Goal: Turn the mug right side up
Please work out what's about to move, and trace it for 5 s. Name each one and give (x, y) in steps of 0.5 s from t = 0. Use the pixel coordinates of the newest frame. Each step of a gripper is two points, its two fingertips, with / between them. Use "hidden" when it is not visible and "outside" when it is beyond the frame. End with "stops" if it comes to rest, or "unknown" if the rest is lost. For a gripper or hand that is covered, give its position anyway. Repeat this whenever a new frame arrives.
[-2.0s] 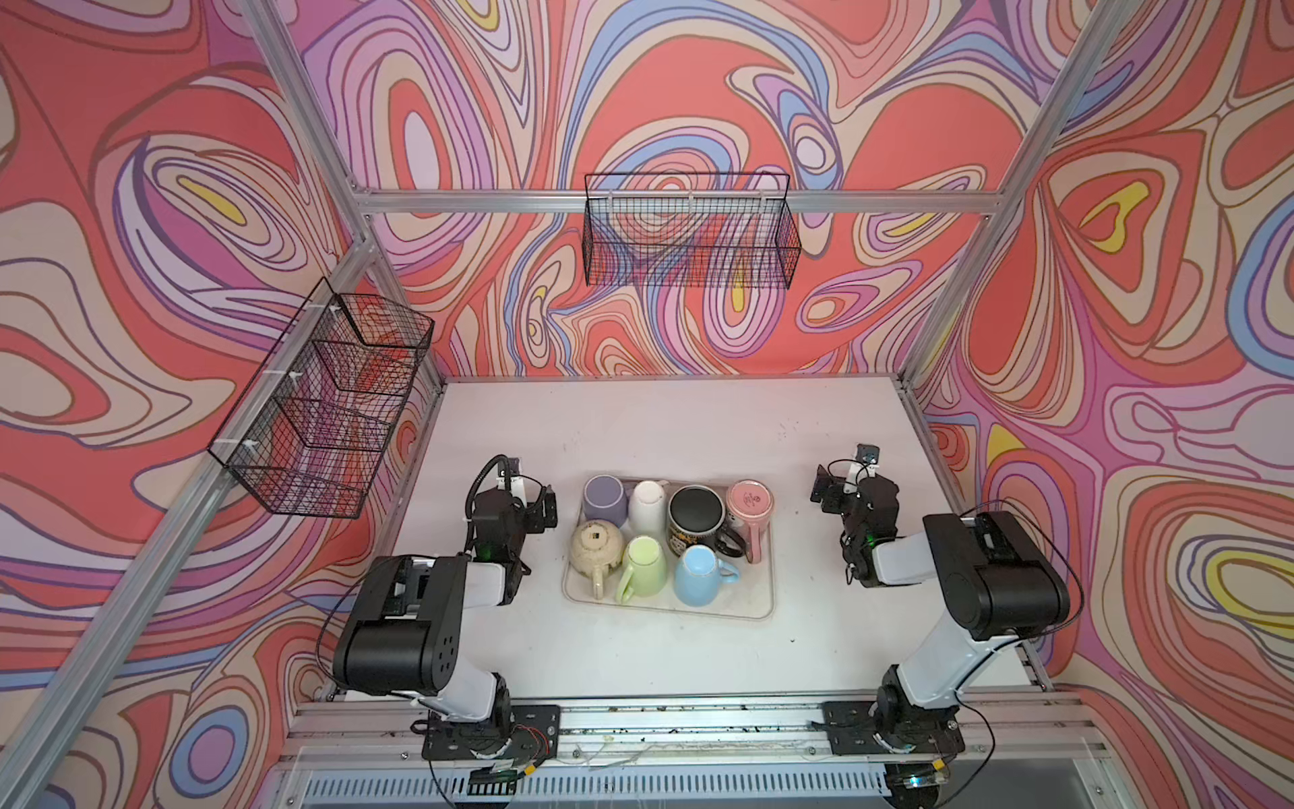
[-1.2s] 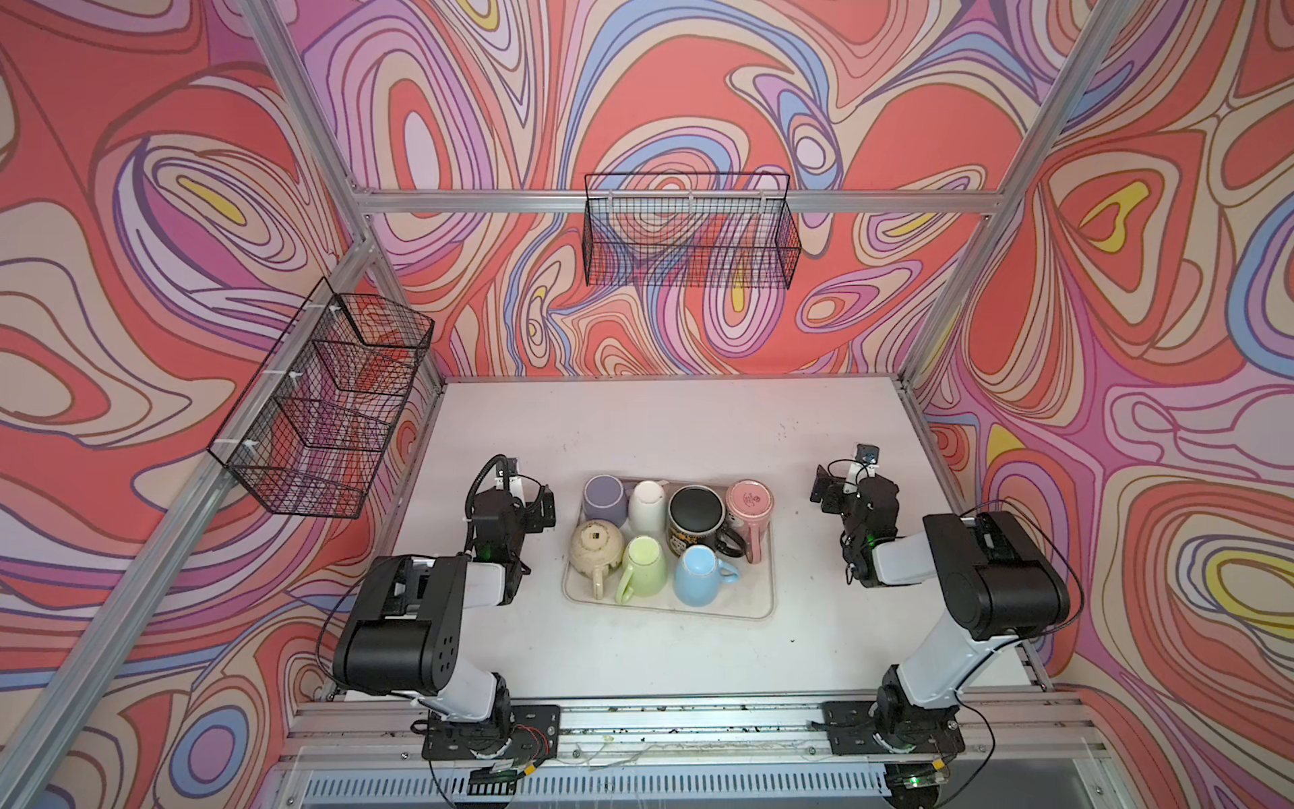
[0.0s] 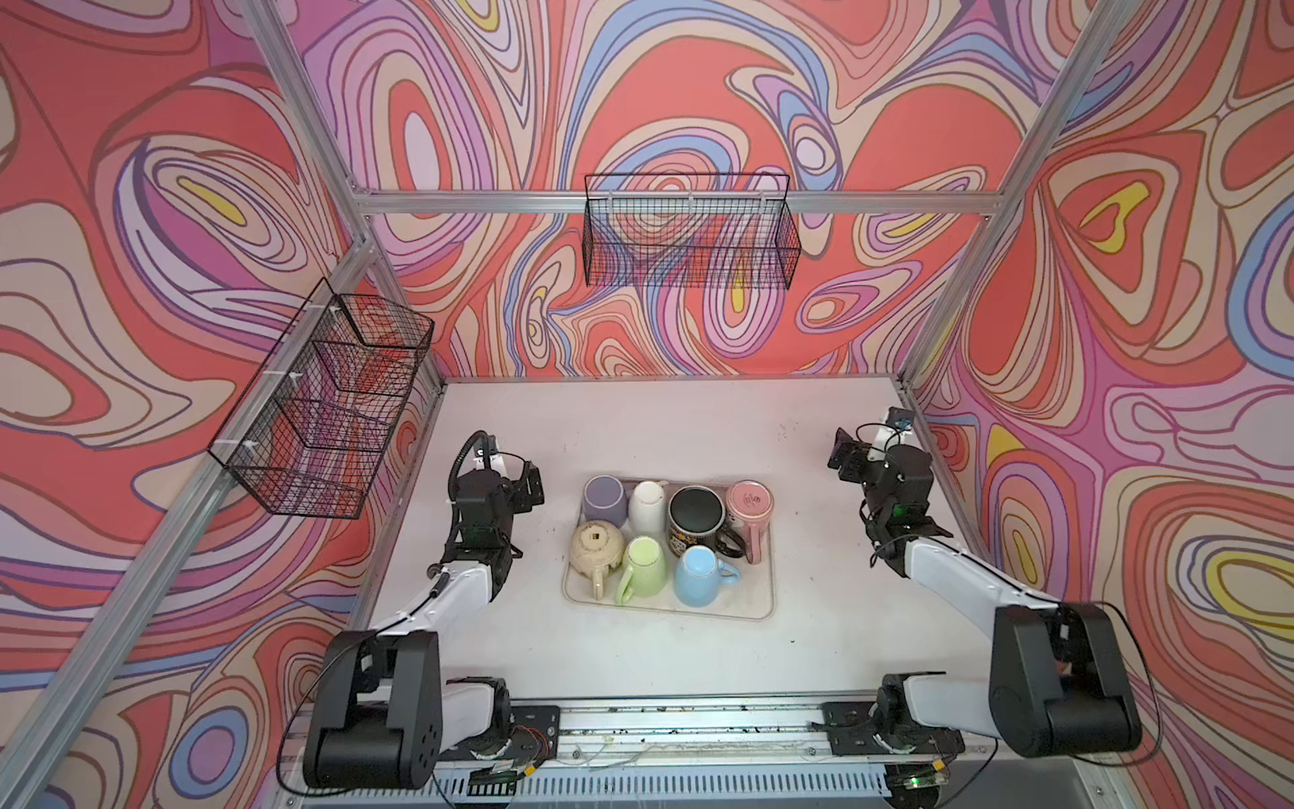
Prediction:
pink patterned mug: (750, 514) (750, 514) (750, 514) (750, 514) (750, 514) (750, 514) (750, 514) (750, 514) (751, 512) (751, 500) (746, 479)
robot's left gripper: (479, 470)/(531, 464) (480, 457)/(536, 446) (502, 508)/(555, 491) (545, 543)/(593, 530) (548, 542)/(594, 530) (549, 538)/(595, 526) (552, 541)/(598, 529) (553, 541)/(599, 530) (556, 541)/(602, 530) (561, 542)/(607, 532) (569, 537)/(613, 528)
robot's right gripper: (838, 431)/(883, 439) (804, 444)/(836, 447) (758, 508)/(788, 508) (745, 527)/(767, 526) (743, 527)/(762, 526) (746, 530)/(761, 529) (745, 531)/(755, 531) (746, 531)/(752, 531) (749, 531)/(756, 531) (756, 528)/(762, 528) (759, 521)/(765, 521)

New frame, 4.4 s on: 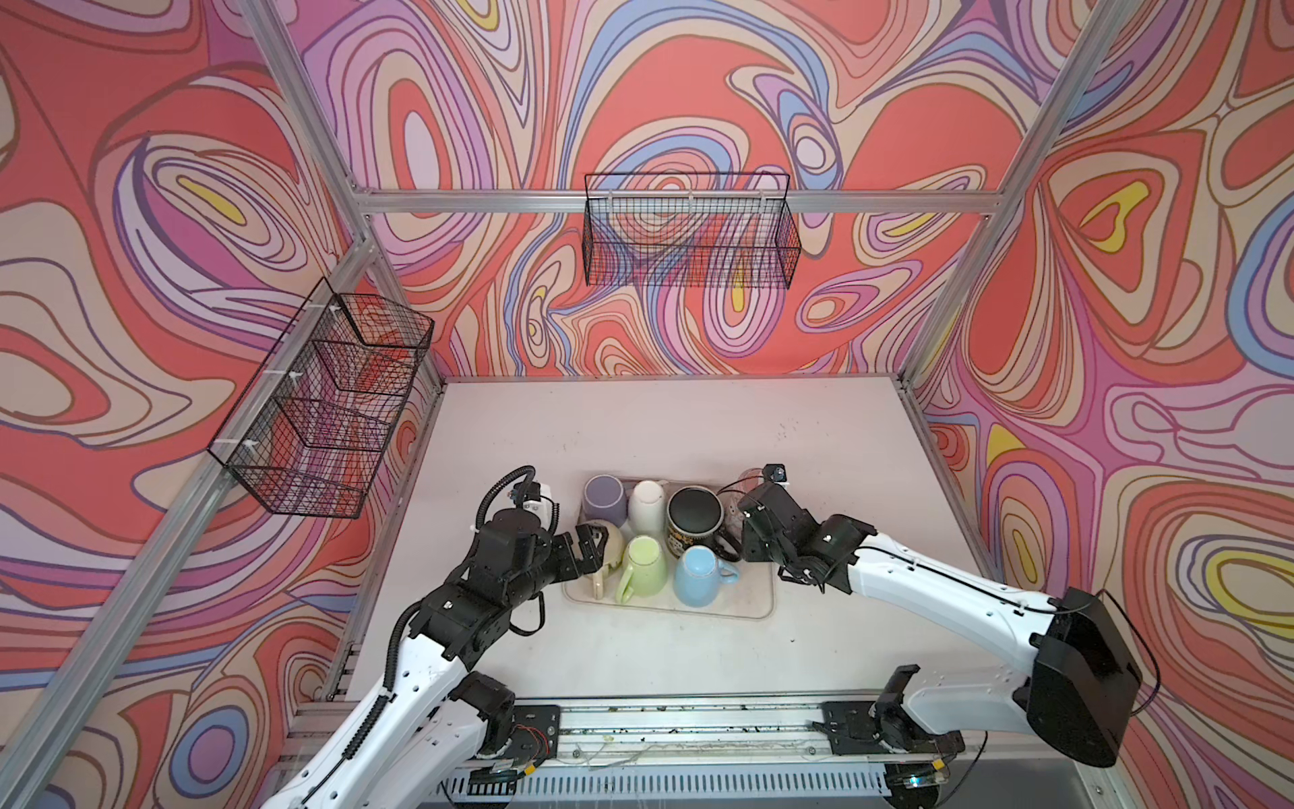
pink patterned mug: (752, 504) (747, 483) (742, 463) (731, 432) (720, 397) (708, 375) (702, 368) (700, 368) (703, 368) (684, 388) (650, 413)
robot's left gripper: (561, 542)/(606, 532) (567, 539)/(611, 529) (586, 524)/(627, 516) (630, 491)/(655, 489) (665, 463)/(676, 461) (696, 430)/(705, 428) (702, 421)/(708, 416) (702, 411)/(705, 409) (701, 409)/(703, 408) (689, 420)/(693, 419) (650, 456)/(656, 452)
robot's right gripper: (755, 530)/(762, 530) (759, 523)/(765, 523) (748, 497)/(754, 498) (738, 461)/(743, 462) (730, 421)/(732, 423) (714, 397)/(715, 400) (709, 396)/(710, 399) (707, 395)/(708, 398) (707, 396)/(708, 398) (706, 403)/(707, 410) (712, 411)/(718, 417)

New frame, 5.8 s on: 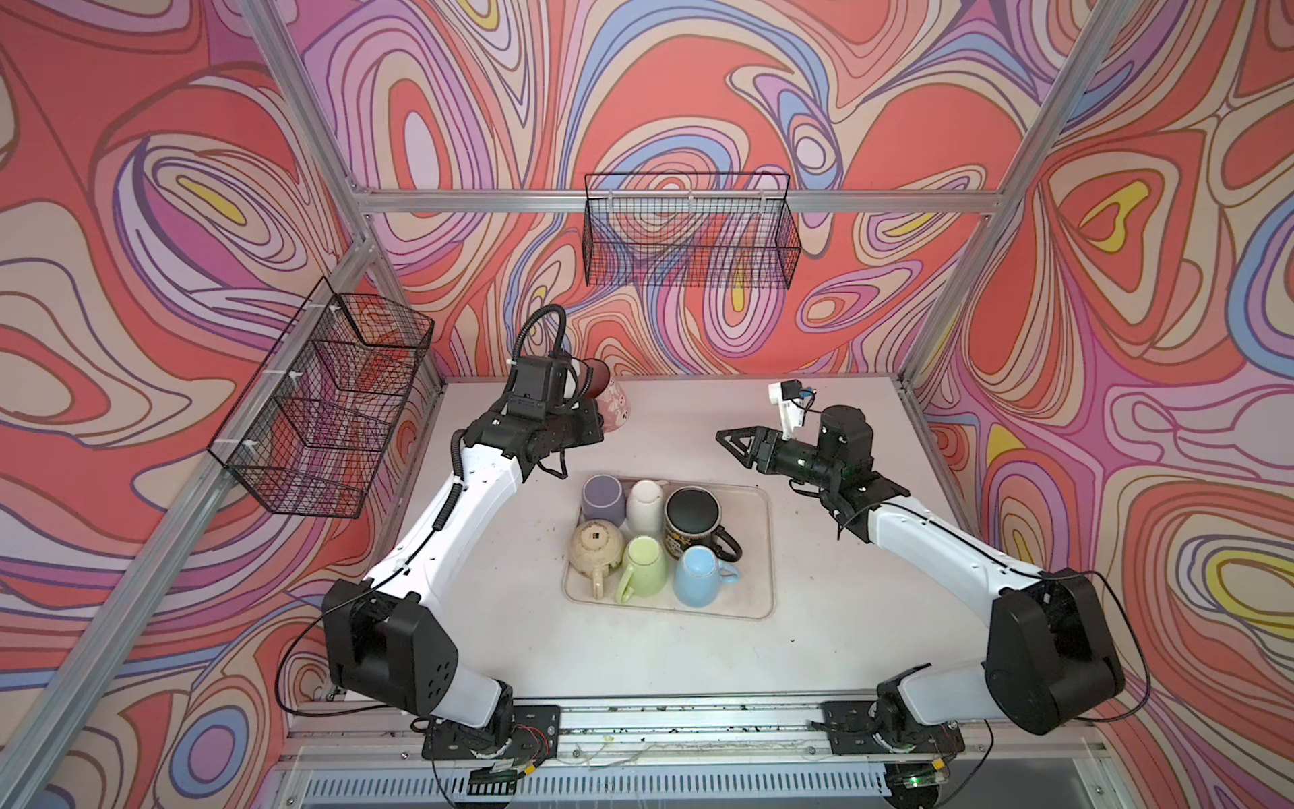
pink patterned mug: (596, 400) (566, 394) (558, 396) (553, 400) (551, 408) stops
robot's left gripper: (593, 421)/(602, 419) (555, 410)/(565, 410) (557, 415)/(567, 415) (547, 420)/(556, 419) (545, 421)/(553, 420) (547, 430)/(555, 429) (542, 426)/(560, 425) (523, 407)/(561, 406) (502, 394)/(554, 387) (521, 461)/(571, 450) (529, 500)/(577, 491)
robot's right gripper: (717, 435)/(730, 437) (700, 455)/(712, 455) (697, 458)/(709, 458) (695, 462)/(707, 462) (692, 466)/(705, 467) (691, 467)/(704, 468) (691, 469)/(704, 471) (702, 465)/(717, 466) (720, 499)/(739, 495) (731, 547)/(750, 538) (729, 553)/(747, 542)

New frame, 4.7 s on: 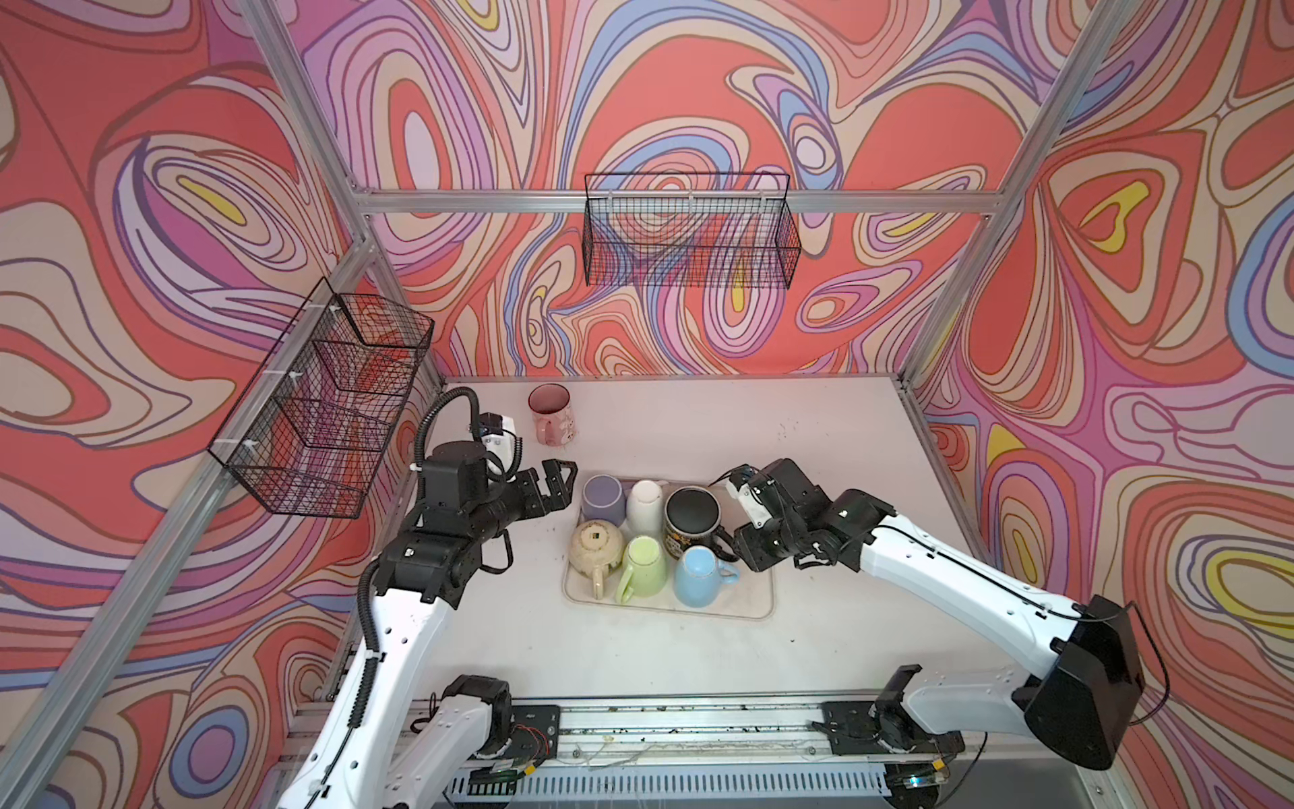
black skull mug: (693, 524) (693, 524) (692, 522) (692, 520) (692, 518) (702, 493) (715, 456) (717, 431) (707, 420) (697, 408) (688, 409)
robot's left gripper: (527, 477)/(575, 467) (528, 505)/(576, 496) (529, 508)/(577, 500) (533, 509)/(581, 502) (541, 512)/(588, 505) (547, 504)/(592, 498) (574, 483)/(609, 479) (623, 484)/(646, 484) (664, 480)/(677, 488) (672, 480)/(681, 487) (678, 465)/(684, 477)
robot's right gripper: (734, 549)/(753, 540) (726, 552)/(743, 541) (713, 547)/(724, 538) (714, 549)/(719, 545) (714, 546)/(718, 543) (720, 526)/(725, 523) (732, 493)/(737, 491) (724, 474)/(728, 473) (713, 461)/(716, 461) (702, 453)/(704, 453) (699, 456)/(701, 456)

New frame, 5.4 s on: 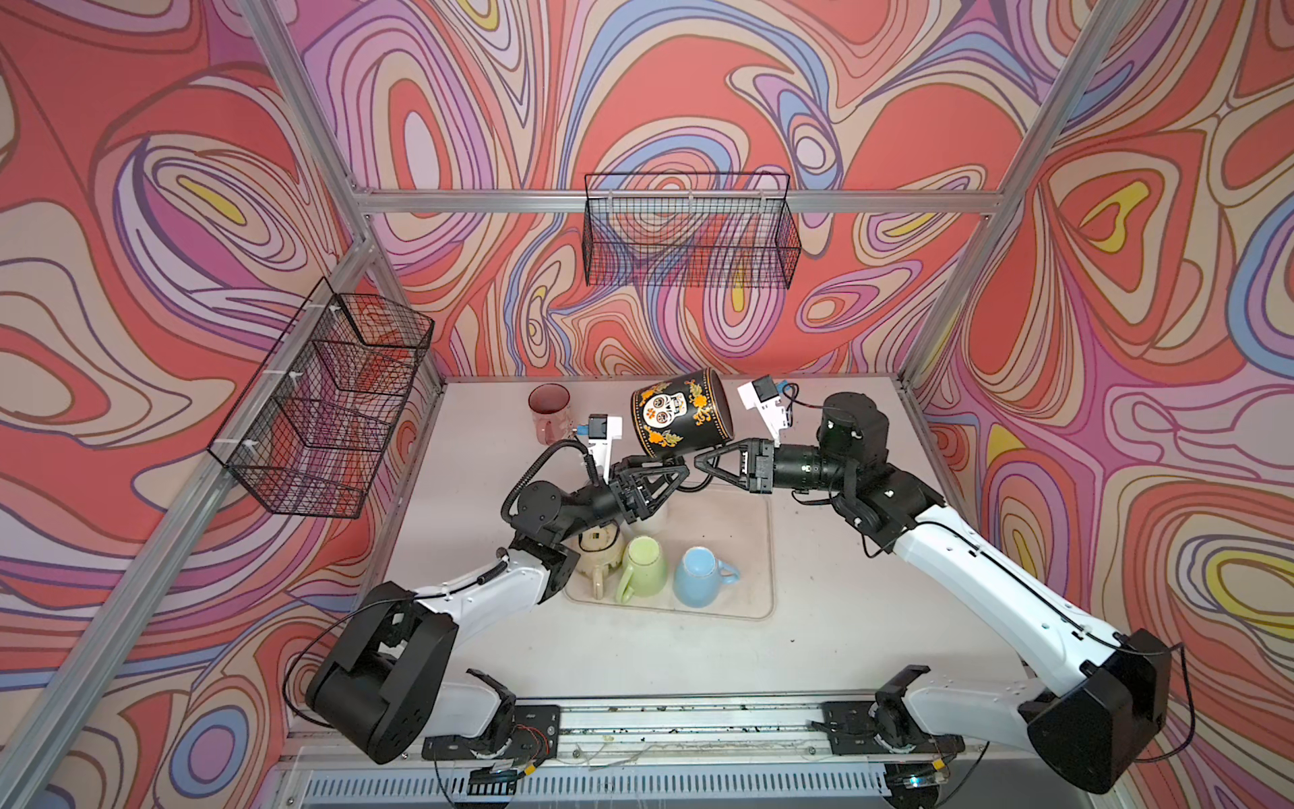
black skull mug: (681, 415) (682, 416) (684, 422) (681, 438) (658, 452) (637, 447) (626, 432) (620, 421) stops
robot's left gripper: (684, 462)/(688, 472) (685, 464)/(688, 472) (689, 470)/(689, 472) (686, 489)/(687, 492) (666, 493)/(670, 494) (636, 495)/(642, 494) (614, 459)/(622, 459) (606, 455)/(614, 456) (599, 427)/(608, 429) stops
robot's right gripper: (696, 461)/(697, 460) (695, 464)/(696, 463) (697, 468)/(698, 467) (697, 487)/(698, 486) (695, 498)/(701, 493) (701, 497)/(710, 491) (710, 499)/(721, 493) (711, 504)/(724, 498) (718, 505)/(732, 502) stops

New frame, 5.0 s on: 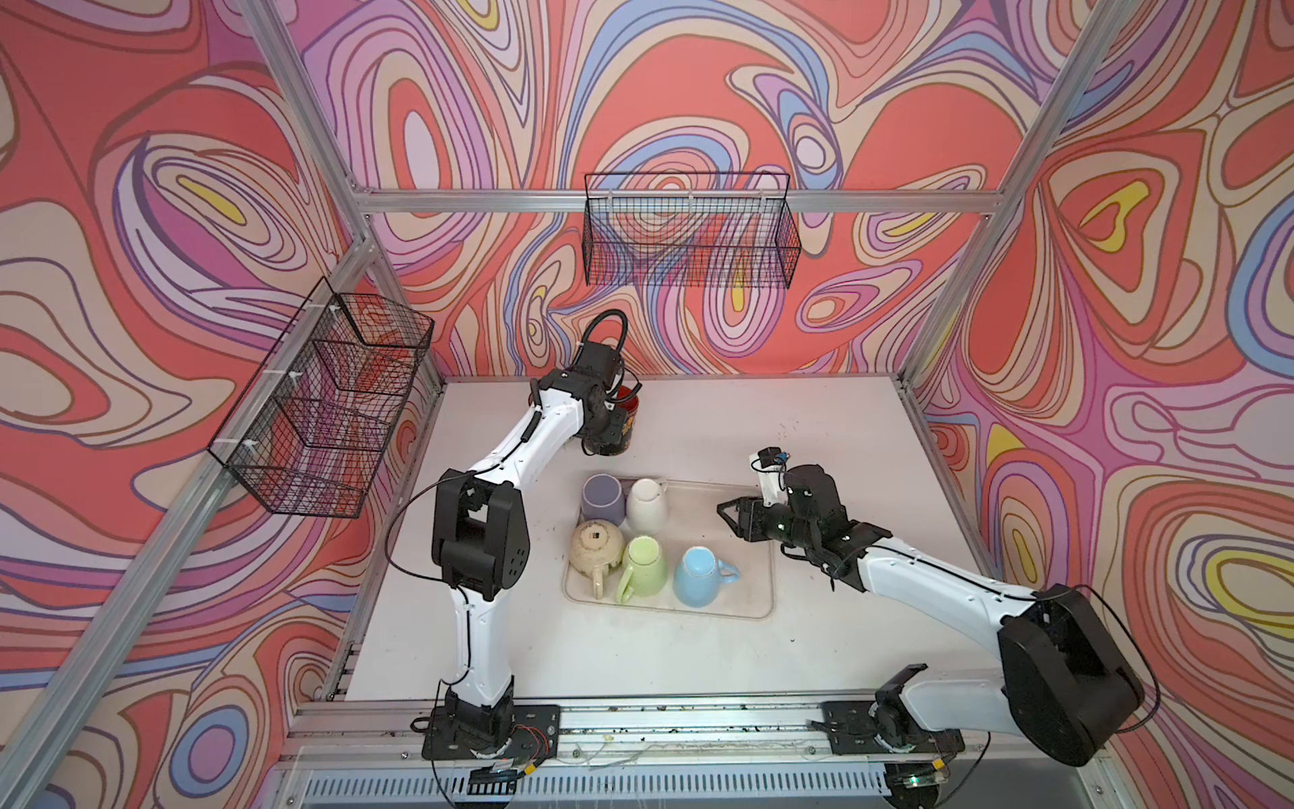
robot's left gripper: (601, 430)/(608, 432) (600, 430)/(607, 431) (598, 429)/(605, 430) (599, 429)/(606, 430) (596, 428)/(603, 429) (591, 429)/(602, 430) (577, 428)/(599, 429) (546, 395)/(582, 396) (530, 459)/(585, 457) (518, 489)/(573, 479) (513, 509)/(568, 499)
robot's right gripper: (718, 509)/(734, 508) (718, 509)/(734, 508) (718, 510)/(734, 509) (718, 510)/(734, 509) (718, 512)/(734, 511) (717, 512)/(734, 511) (718, 512)/(734, 511) (719, 505)/(736, 503) (698, 518)/(719, 510) (708, 553)/(730, 543) (726, 565)/(737, 559)

